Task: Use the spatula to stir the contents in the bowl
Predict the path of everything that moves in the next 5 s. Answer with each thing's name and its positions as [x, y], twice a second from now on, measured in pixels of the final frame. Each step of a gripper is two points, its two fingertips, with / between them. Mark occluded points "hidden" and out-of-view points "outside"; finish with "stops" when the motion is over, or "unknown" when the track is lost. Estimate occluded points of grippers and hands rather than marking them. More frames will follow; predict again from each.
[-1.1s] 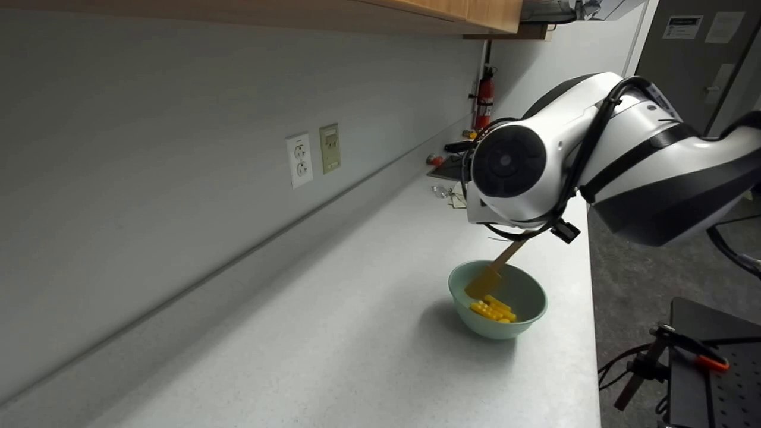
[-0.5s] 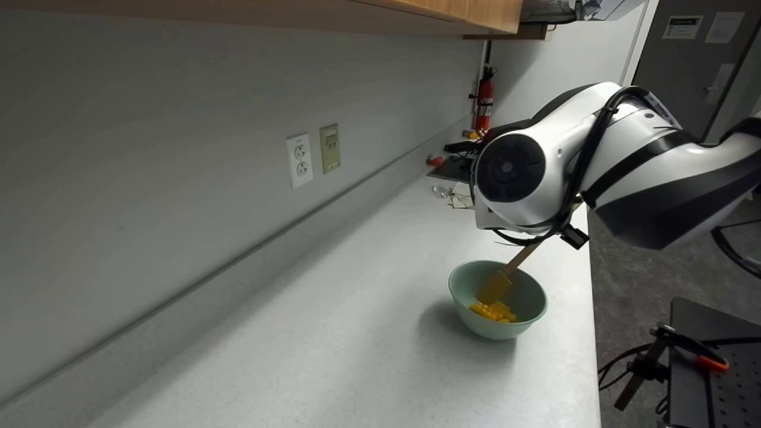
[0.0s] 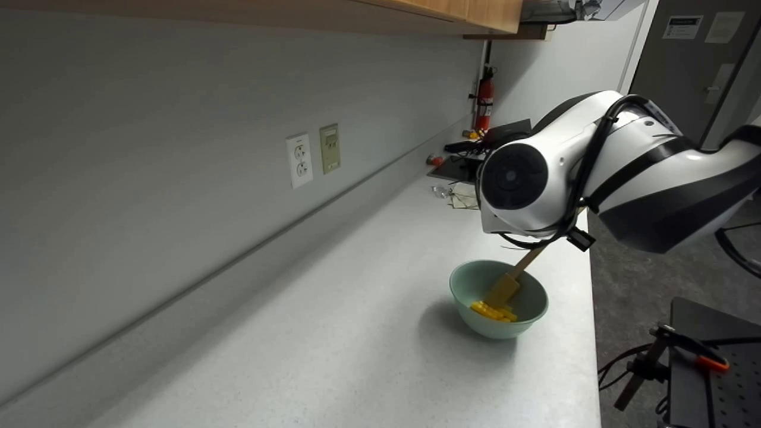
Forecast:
yellow spatula with wooden handle: [535, 253] [528, 251] [528, 258] [527, 265] [524, 272] [514, 273] [509, 272] [510, 272] [511, 272] [515, 274] [520, 272]
gripper: [556, 225]/[563, 230] [548, 223]/[556, 229] [562, 217]/[571, 222] [553, 230]/[561, 235] [546, 233]/[553, 239] [537, 238]/[545, 244] [533, 238]/[540, 244] [534, 239]/[541, 244] [536, 239]/[543, 245] [538, 237]/[545, 243] [544, 230]/[552, 235]

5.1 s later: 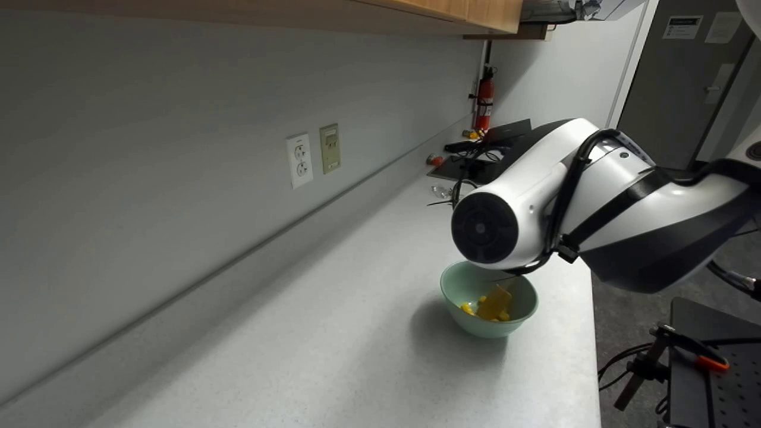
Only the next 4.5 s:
yellow spatula with wooden handle: [521, 271] [513, 275] [505, 279] stops
green bowl: [489, 298] [481, 300] [474, 302] stops
yellow food pieces: [485, 311] [477, 314] [468, 317] stops
gripper: [542, 230]/[550, 235] [527, 241]/[534, 246] [521, 247]/[531, 255] [512, 246]/[542, 274] [508, 252]/[541, 289] [528, 237]/[564, 276] [516, 237]/[546, 279] [516, 239]/[532, 283] [504, 238]/[509, 281] [497, 239]/[498, 281]

